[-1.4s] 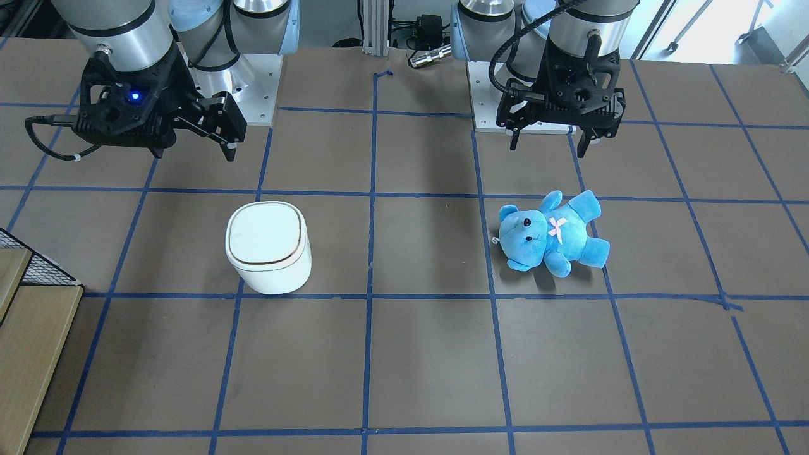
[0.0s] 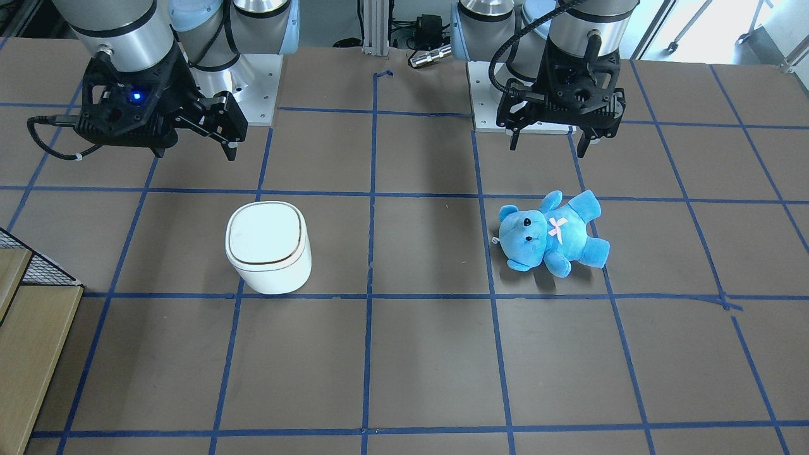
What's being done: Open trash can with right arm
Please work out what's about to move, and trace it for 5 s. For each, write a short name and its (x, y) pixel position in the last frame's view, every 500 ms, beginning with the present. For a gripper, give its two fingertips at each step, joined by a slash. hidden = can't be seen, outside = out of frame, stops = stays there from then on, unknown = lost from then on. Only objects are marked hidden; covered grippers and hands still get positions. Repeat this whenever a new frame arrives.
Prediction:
robot's right gripper: (230, 155)/(165, 150) (230, 155)/(164, 150) (229, 155)/(164, 149) (230, 155)/(165, 149) (230, 155)/(165, 149) (230, 156)/(165, 150) (230, 156)/(165, 150) (230, 156)/(165, 150) (230, 157)/(165, 150) (229, 157)/(166, 151) (225, 163)/(180, 158)

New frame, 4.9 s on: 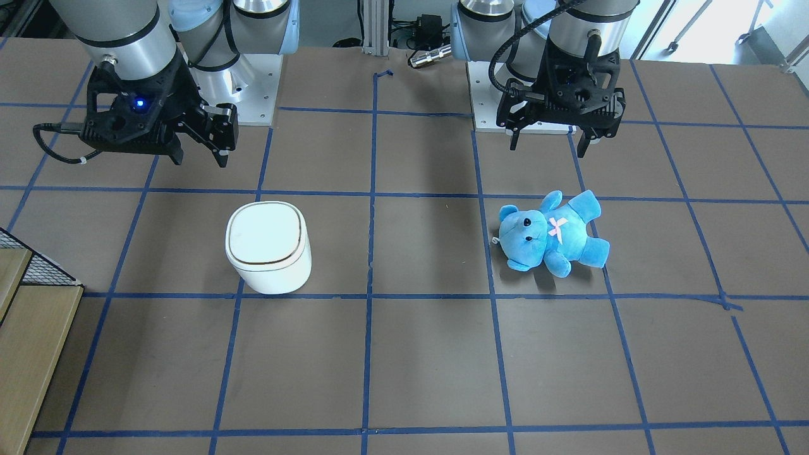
robot's right gripper: (228, 159)/(170, 154) (218, 174)/(205, 173) (223, 206)/(223, 206) (232, 219)/(231, 219) (235, 222)/(234, 222) (235, 227)/(235, 227) (232, 228)/(230, 228) (235, 223)/(194, 220) (228, 196)/(165, 189) (221, 160)/(155, 153) (216, 154)/(152, 146)

